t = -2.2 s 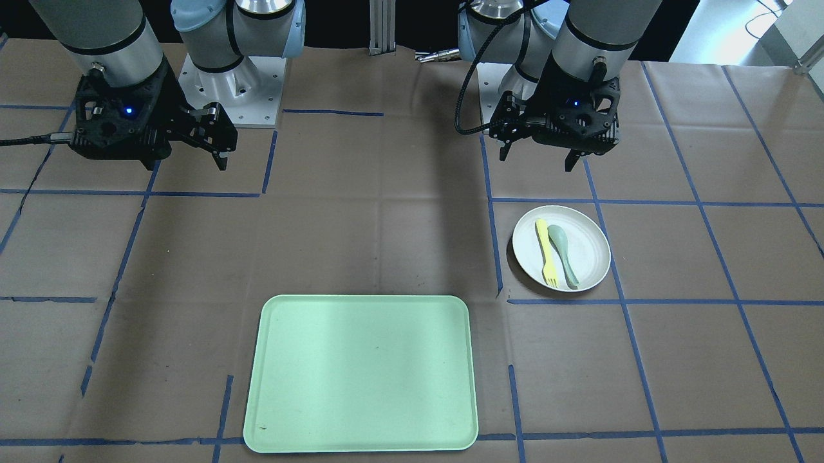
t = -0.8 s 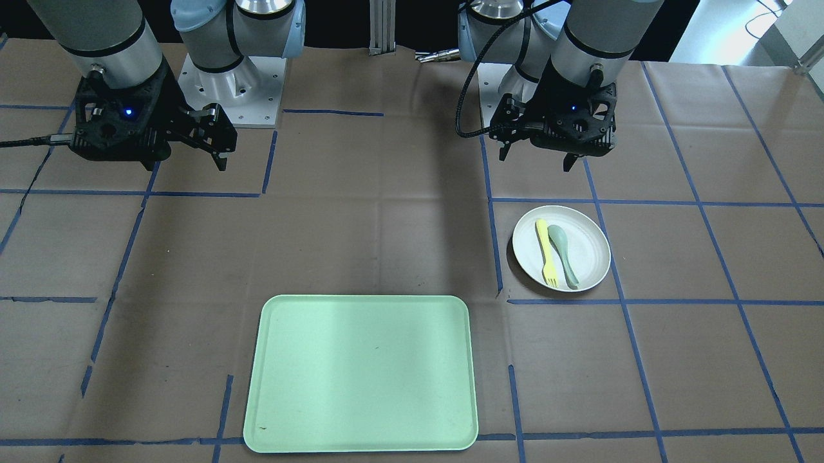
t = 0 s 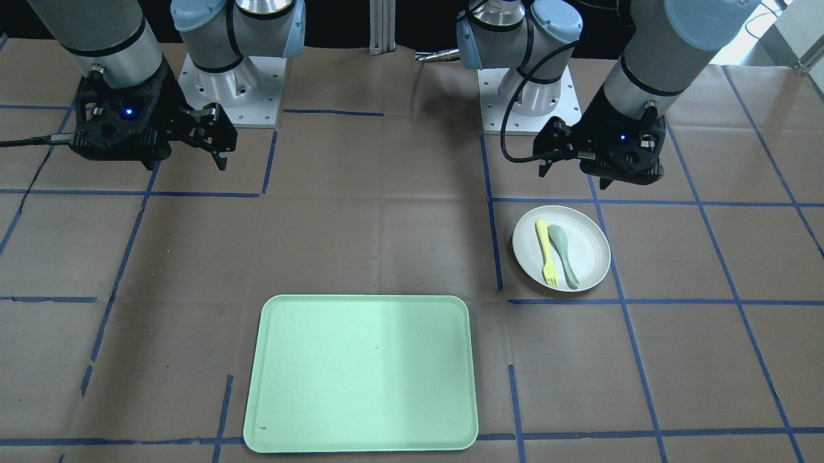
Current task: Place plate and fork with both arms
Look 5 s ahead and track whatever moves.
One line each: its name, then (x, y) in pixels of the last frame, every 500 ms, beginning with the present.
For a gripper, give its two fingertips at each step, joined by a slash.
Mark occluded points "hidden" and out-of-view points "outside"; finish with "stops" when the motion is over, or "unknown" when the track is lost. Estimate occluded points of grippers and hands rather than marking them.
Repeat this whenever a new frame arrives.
robot's left gripper: (598, 185)/(544, 173) (624, 211)/(575, 200) (630, 230)/(587, 221) (631, 249)/(593, 239) (623, 256)/(592, 246) (613, 257)/(593, 250) (610, 257)/(594, 251) (605, 256)/(598, 253) (605, 255)/(601, 254) stops

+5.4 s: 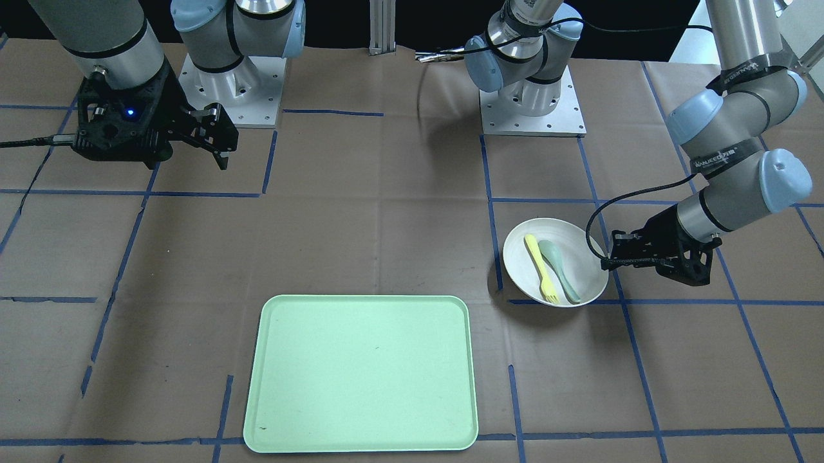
white round plate: (555, 262) (503, 283) (462, 313) (423, 344) (387, 372) (385, 376) (382, 380) stops
yellow plastic fork: (541, 269) (489, 291) (448, 321) (409, 352) (374, 380) (371, 384) (368, 388) stops
grey-green spoon: (558, 269) (507, 291) (467, 320) (429, 350) (395, 377) (392, 381) (390, 385) stops
robot's left gripper: (602, 265)/(601, 265) (560, 284)/(558, 283) (501, 325)/(500, 324) (458, 360)/(456, 359) (441, 377)/(439, 377) (447, 374)/(429, 372) (489, 322)/(438, 313) (546, 203)/(486, 192) (572, 147)/(512, 129) (573, 133)/(515, 117) (572, 129)/(514, 122)
robot's right gripper: (225, 165)/(159, 165) (225, 165)/(159, 165) (225, 165)/(159, 165) (225, 165)/(160, 165) (225, 165)/(160, 165) (225, 165)/(160, 165) (225, 165)/(160, 165) (225, 171)/(159, 171) (264, 226)/(199, 223) (346, 292)/(283, 291) (377, 343)/(323, 341)

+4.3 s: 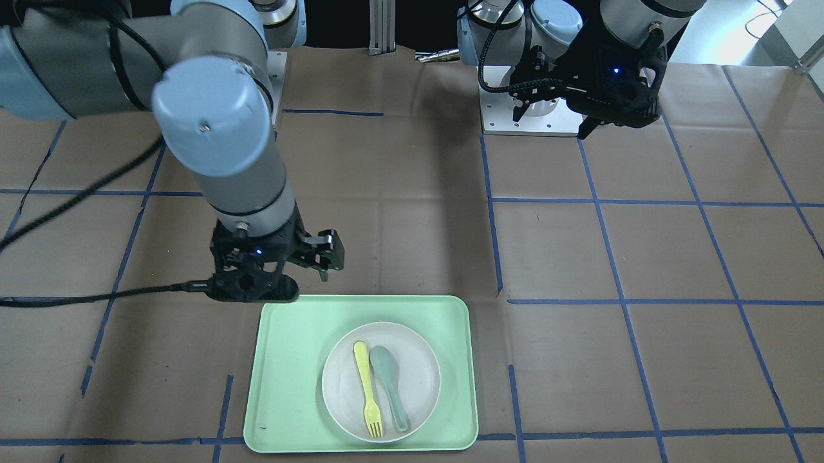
robot's left gripper: (577, 133)/(518, 117) (572, 132)/(514, 121) (570, 135)/(512, 130) (569, 162)/(511, 158) (576, 163)/(516, 159) (582, 158)/(521, 154) stops
robot's right gripper: (315, 267)/(252, 266) (373, 326)/(314, 325) (377, 361)/(331, 360) (373, 370)/(343, 369) (378, 369)/(350, 369) (377, 374)/(348, 373) (376, 374)/(349, 373) (377, 375)/(351, 374) (371, 376)/(359, 376) stops

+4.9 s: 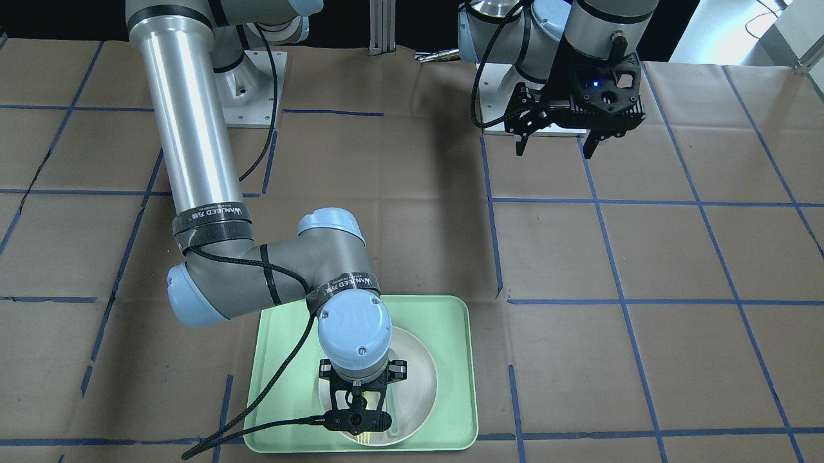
yellow plastic fork: (360, 394) (325, 387) (296, 382) (279, 378) stops
robot's left gripper: (582, 155)/(521, 152) (583, 155)/(522, 152) (582, 156)/(522, 153) (577, 154)/(517, 151) (570, 151)/(513, 148) (570, 148)/(514, 145) (588, 154)/(530, 153) (593, 165)/(534, 164) (585, 170)/(525, 168) (572, 173)/(513, 169) (570, 171)/(511, 167)
robot's right gripper: (373, 379)/(363, 379) (355, 363)/(344, 362) (310, 365)/(299, 364) (286, 366)/(275, 364) (290, 365)/(280, 364) (295, 366)/(264, 363) (285, 338)/(227, 336) (226, 269)/(160, 269) (220, 191)/(155, 190) (218, 167)/(154, 165) (219, 163)/(155, 160)

